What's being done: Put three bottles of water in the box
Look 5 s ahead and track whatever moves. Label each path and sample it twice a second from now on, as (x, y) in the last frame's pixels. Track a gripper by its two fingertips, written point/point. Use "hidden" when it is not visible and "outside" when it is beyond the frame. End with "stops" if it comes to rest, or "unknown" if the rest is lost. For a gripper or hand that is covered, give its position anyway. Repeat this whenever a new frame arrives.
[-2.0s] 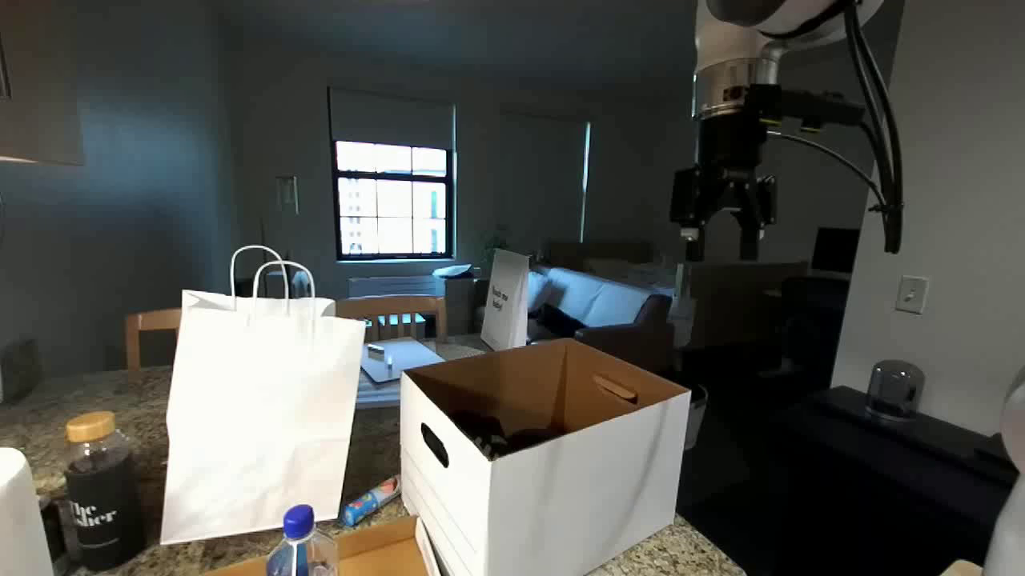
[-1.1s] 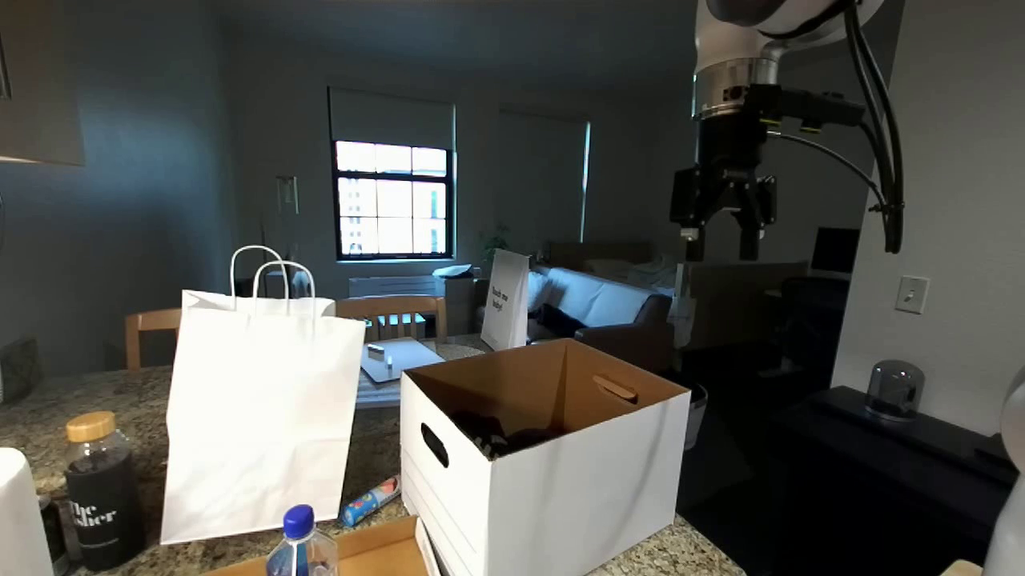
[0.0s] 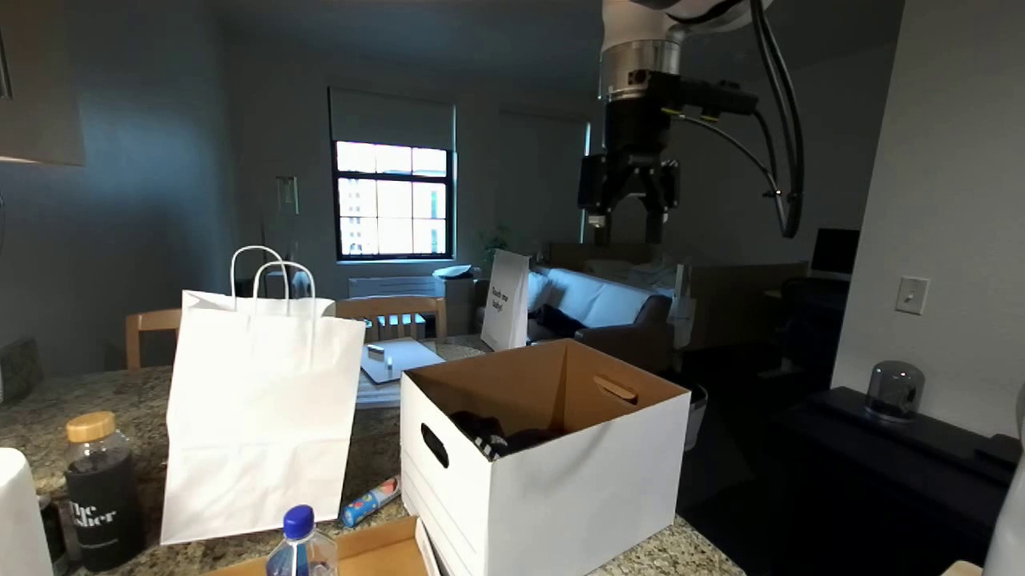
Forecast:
gripper: (652, 242)/(603, 247) (585, 238)/(527, 243) (535, 278)/(463, 285) (473, 308)/(394, 321) (408, 343)/(321, 359) (350, 372)/(256, 384) (340, 415)/(250, 433) (353, 447)/(271, 467) (347, 485)/(263, 511) (352, 506)/(270, 538) (335, 530)/(294, 549)

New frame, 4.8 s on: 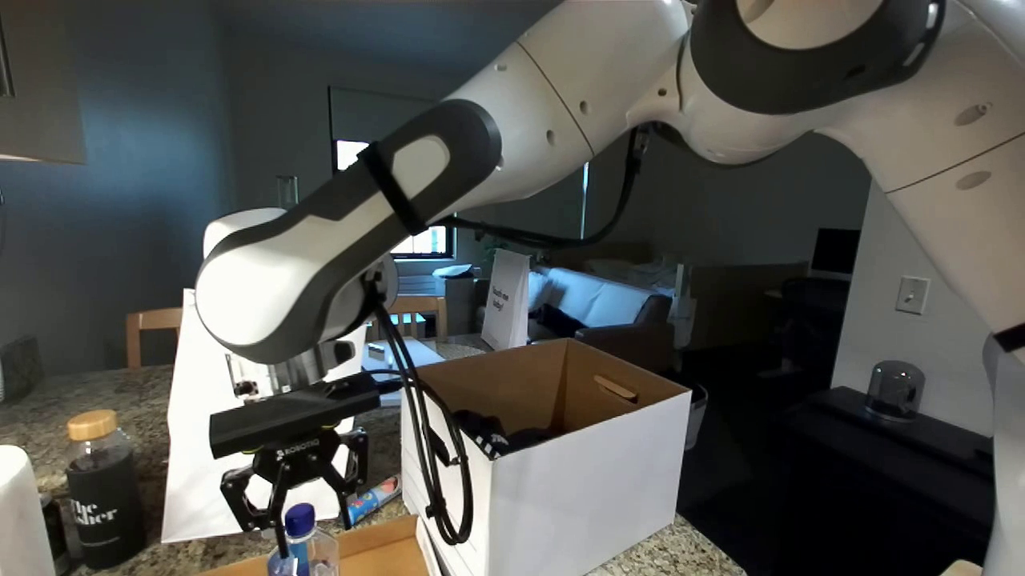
Fiji water bottle with blue cap: (303, 560) (304, 554) (303, 555) (301, 556) (300, 557) (304, 556) (307, 555) (307, 549) (317, 533) (327, 497) (332, 413)
gripper: (347, 525)/(288, 551) (316, 531)/(300, 538) (304, 532)/(286, 540) (325, 512)/(266, 539) (340, 490)/(279, 516) (324, 507)/(295, 520) (324, 508)/(294, 522) (322, 498)/(293, 511) (326, 467)/(296, 481) (344, 426)/(314, 440) (343, 341)/(312, 349)

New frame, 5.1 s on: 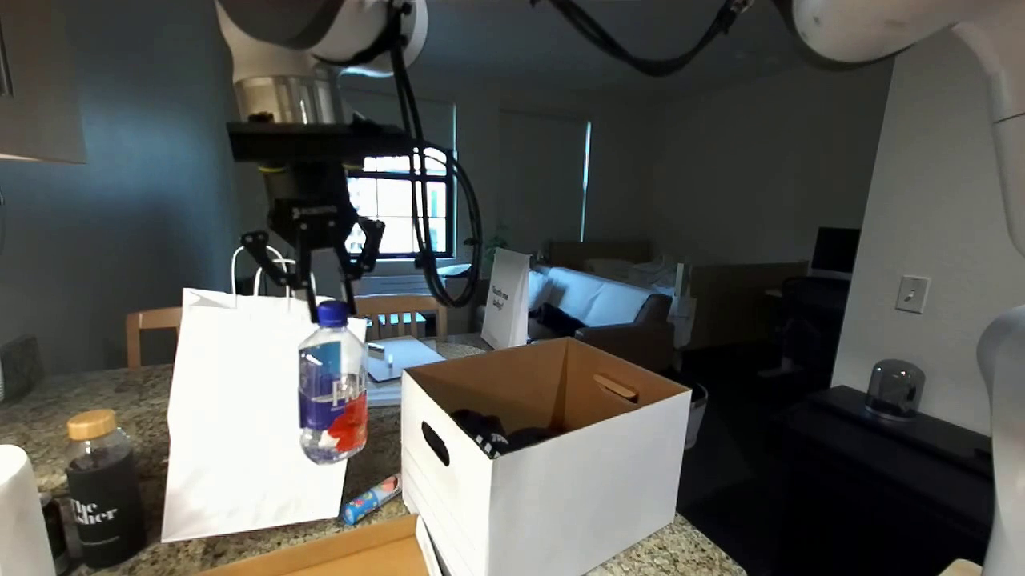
Fiji water bottle with blue cap: (333, 386) (386, 311) (454, 301) (519, 338) (545, 383) (531, 407) (505, 448) (497, 469) (496, 476) stops
gripper: (351, 312)/(320, 318) (409, 236)/(381, 237) (479, 225)/(455, 222) (544, 284)/(522, 284) (562, 321)/(540, 322) (548, 346)/(526, 349) (518, 391)/(495, 392) (506, 419)/(480, 420) (511, 419)/(454, 421) (515, 363)/(450, 369) (518, 337)/(452, 352)

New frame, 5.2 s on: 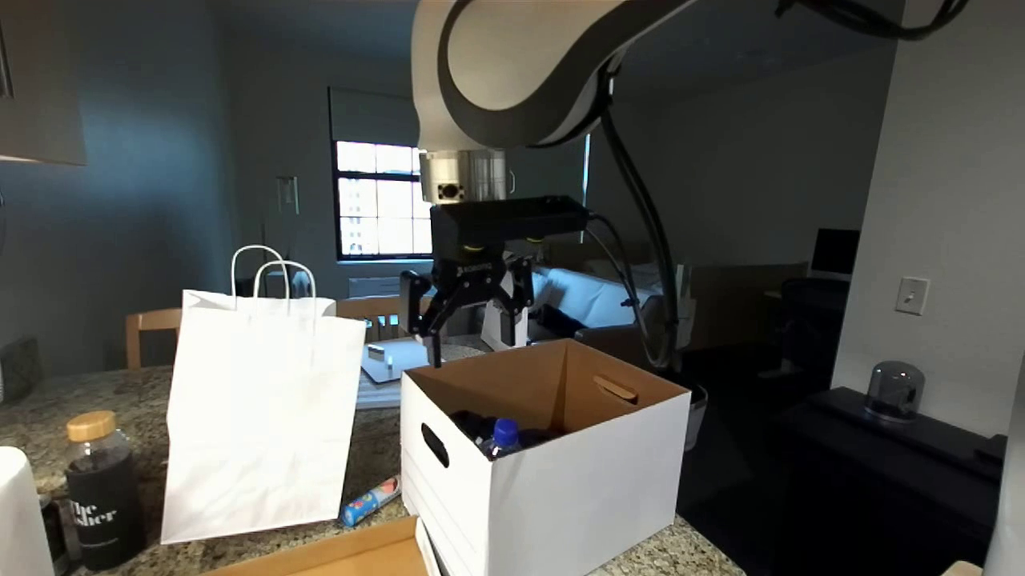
gripper: (505, 344)/(438, 364) (444, 384)/(369, 422) (383, 436)/(294, 491) (333, 456)/(239, 519) (319, 500)/(220, 572) (308, 546)/outside outside outside outside outside outside

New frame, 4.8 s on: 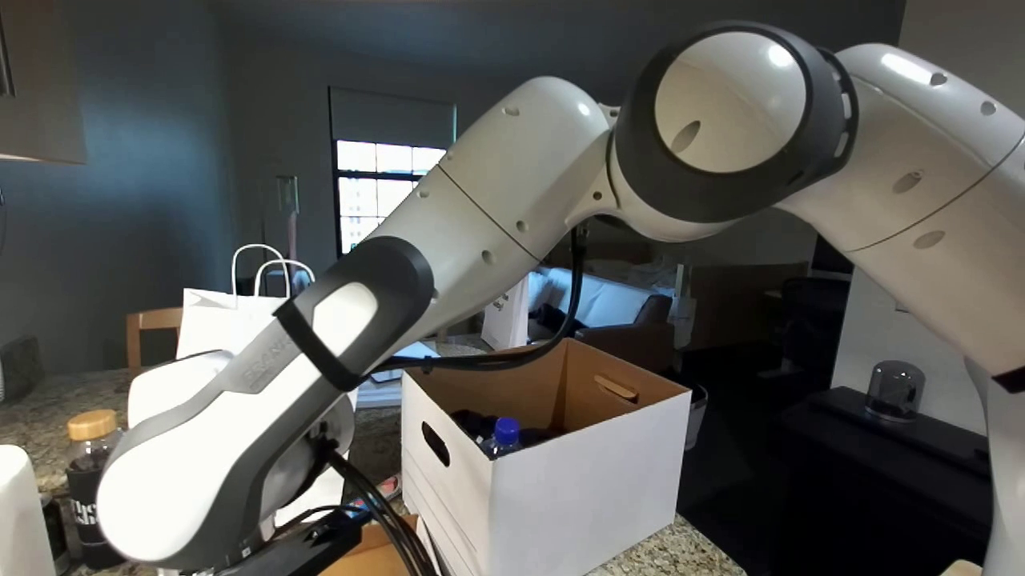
Fiji water bottle with blue cap: hidden hidden hidden (218, 563) (301, 443) (406, 336) (461, 383) (510, 439) (524, 442) stops
gripper: outside outside outside (257, 566)/outside (328, 455)/(260, 478) (432, 348)/(382, 354) (512, 299)/(464, 304) (536, 277)/(475, 279) (516, 296)/(450, 300) (488, 331)/(413, 342) (456, 375)/(373, 389)

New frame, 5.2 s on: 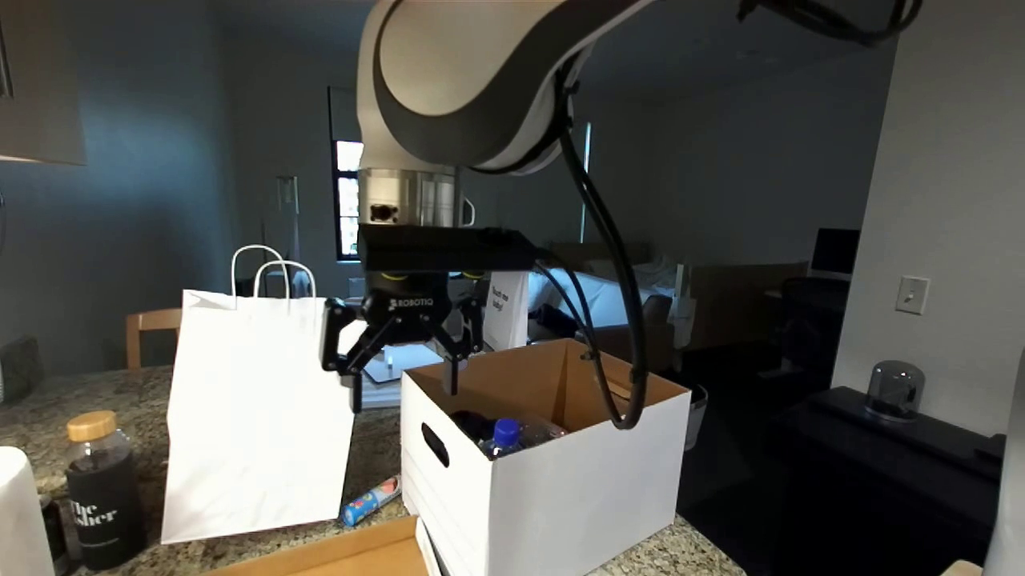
gripper: (447, 393)/(362, 408) (432, 430)/(340, 454) (398, 432)/(307, 464) (348, 447)/(247, 489) (303, 502)/(182, 557) (311, 521)/outside (249, 527)/(117, 570) outside outside outside outside

